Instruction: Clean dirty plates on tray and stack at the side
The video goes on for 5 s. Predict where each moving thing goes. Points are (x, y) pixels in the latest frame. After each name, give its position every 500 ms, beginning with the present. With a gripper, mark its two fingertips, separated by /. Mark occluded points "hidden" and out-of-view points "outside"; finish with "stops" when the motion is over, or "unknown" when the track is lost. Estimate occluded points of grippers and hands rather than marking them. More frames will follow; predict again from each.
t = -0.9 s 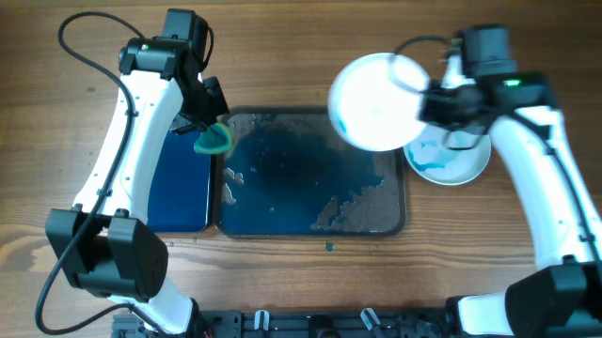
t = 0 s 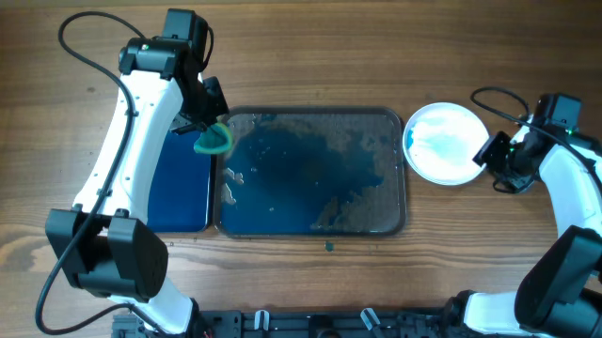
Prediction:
green sponge: (214, 139) (177, 153) (182, 161) stops
robot's left gripper: (207, 121)/(207, 121) (168, 142)/(168, 142) (165, 161)/(193, 157) (148, 113)/(196, 105) (149, 113)/(197, 105) (149, 113)/(197, 105) (149, 113)/(198, 105) (149, 113)/(198, 105) (149, 113)/(198, 105) (134, 114)/(189, 113) (154, 178)/(205, 179)
robot's right gripper: (474, 156)/(493, 171) (435, 129)/(461, 139) (434, 131)/(460, 141) (457, 114)/(494, 124) (472, 116)/(526, 127) (463, 119)/(516, 130) (431, 157)/(485, 148) (421, 176)/(471, 167) stops

